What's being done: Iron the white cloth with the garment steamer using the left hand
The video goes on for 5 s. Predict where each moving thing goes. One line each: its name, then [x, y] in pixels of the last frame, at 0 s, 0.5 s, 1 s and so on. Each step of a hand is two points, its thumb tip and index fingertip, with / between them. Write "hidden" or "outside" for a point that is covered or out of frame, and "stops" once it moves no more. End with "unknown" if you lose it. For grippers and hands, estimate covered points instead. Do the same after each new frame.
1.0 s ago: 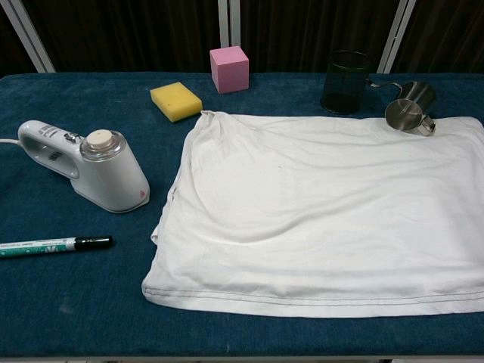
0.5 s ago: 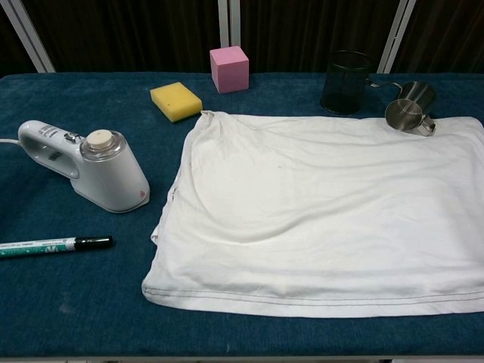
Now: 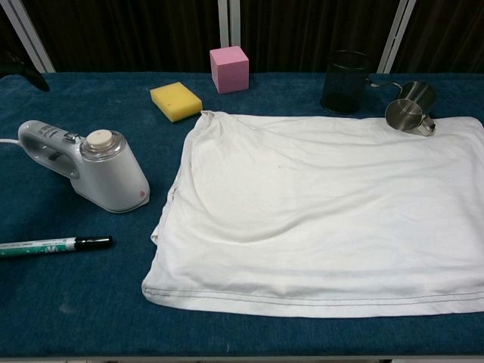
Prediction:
white handheld garment steamer: [91, 166] [91, 166] [91, 166] [90, 166] [86, 169] [82, 170] [92, 143] [150, 127] [237, 147] [244, 154] [189, 127]
left robot hand: [0, 136]/[48, 90] [49, 162]/[81, 130] [59, 174]/[88, 139] [62, 181]/[89, 145] [62, 186]/[79, 153] [60, 188]/[71, 158] [74, 168]/[79, 135] [130, 152]/[136, 118] [211, 165]/[224, 132] [224, 171]/[237, 139] [177, 148]/[181, 118]

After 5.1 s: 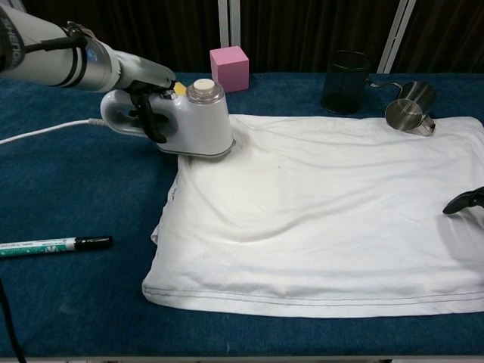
white handheld garment steamer: [175, 120] [210, 146] [223, 176] [181, 163] [193, 147] [268, 161] [277, 161] [243, 135] [180, 107] [117, 102] [64, 140]
left robot hand: [166, 141]/[167, 112] [194, 167]/[201, 134] [204, 193]/[217, 160] [166, 184]/[174, 149] [178, 170]/[184, 135] [246, 181]/[260, 147] [256, 177]/[271, 147] [230, 155]/[237, 124] [174, 132]/[172, 100] [109, 131]/[103, 97] [53, 163]/[45, 133]
right robot hand: [443, 212]/[482, 175] [444, 211]/[482, 175] [445, 213]/[482, 177] [444, 212]/[482, 176] [446, 212]/[482, 176] [451, 214]/[482, 177] [455, 214]/[482, 178] [457, 213]/[482, 177] [455, 212]/[482, 175] outside outside

